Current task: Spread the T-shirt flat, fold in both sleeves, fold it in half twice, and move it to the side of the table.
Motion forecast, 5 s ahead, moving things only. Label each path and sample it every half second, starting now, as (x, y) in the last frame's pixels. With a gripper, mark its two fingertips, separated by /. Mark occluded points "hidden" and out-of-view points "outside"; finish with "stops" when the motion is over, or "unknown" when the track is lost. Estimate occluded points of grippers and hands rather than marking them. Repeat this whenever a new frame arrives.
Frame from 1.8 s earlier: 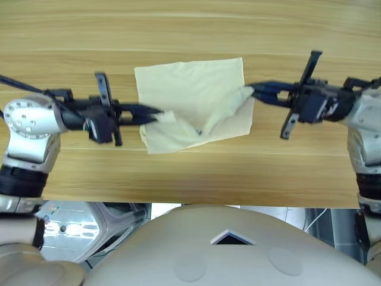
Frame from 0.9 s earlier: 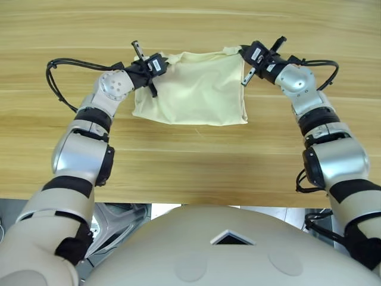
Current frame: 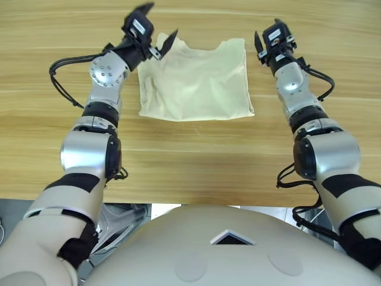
pale yellow T-shirt: (195, 82) (195, 82) (197, 130) (197, 130) (195, 110) (201, 67) (199, 122) (204, 116) (212, 105) (237, 72) (242, 65)
left gripper: (154, 3)/(178, 30) (197, 54)/(206, 86) (198, 61)/(205, 91) outside outside outside outside outside outside outside outside
right gripper: (276, 19)/(255, 31) (224, 55)/(215, 85) (207, 119)/(210, 150) (186, 132)/(198, 160) (189, 99)/(198, 126) (240, 38)/(224, 66) (209, 114)/(213, 141) (193, 105)/(200, 132) (190, 88)/(195, 116) (234, 45)/(221, 73) (227, 31)/(208, 66)

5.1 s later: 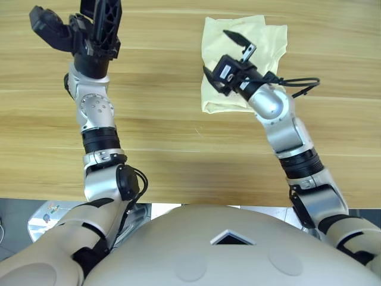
pale yellow T-shirt: (242, 65) (242, 65) (229, 102) (221, 125) stops
left gripper: outside outside outside outside (154, 69)/(161, 106) (164, 137)/(157, 167) (175, 145)/(167, 176) (186, 153)/(177, 185) (188, 154)/(179, 180) (187, 160)/(180, 176) (182, 163)/(178, 168)
right gripper: (223, 30)/(203, 66) (264, 7)/(248, 37) (240, 59)/(235, 88) (243, 76)/(240, 108) (273, 86)/(267, 120) (274, 136)/(274, 164) (262, 142)/(266, 170) (251, 148)/(257, 176) (248, 153)/(254, 175) (247, 159)/(253, 171) (246, 162)/(252, 168)

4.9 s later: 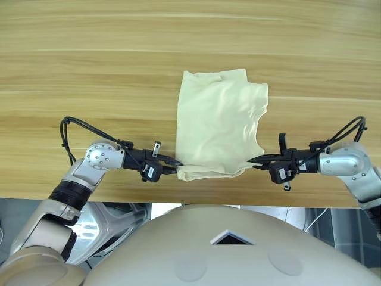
pale yellow T-shirt: (220, 125) (218, 126) (215, 117) (214, 108) (214, 100) (213, 98) (215, 98) (223, 96) (263, 86) (302, 76) (337, 93)
left gripper: (183, 165)/(180, 170) (176, 155)/(172, 159) (172, 122)/(168, 128) (172, 90)/(168, 97) (174, 72)/(174, 78) (168, 61)/(172, 66) (155, 27)/(158, 29) (160, 35)/(163, 47) (164, 42)/(166, 50) (167, 49)/(169, 52) (167, 54)/(169, 57)
right gripper: (246, 161)/(252, 167) (245, 166)/(251, 171) (255, 134)/(257, 141) (259, 101)/(258, 108) (252, 80)/(251, 86) (251, 66)/(244, 74) (265, 41)/(248, 54) (215, 71)/(210, 92) (257, 65)/(254, 77) (299, 58)/(297, 62) (333, 71)/(331, 74)

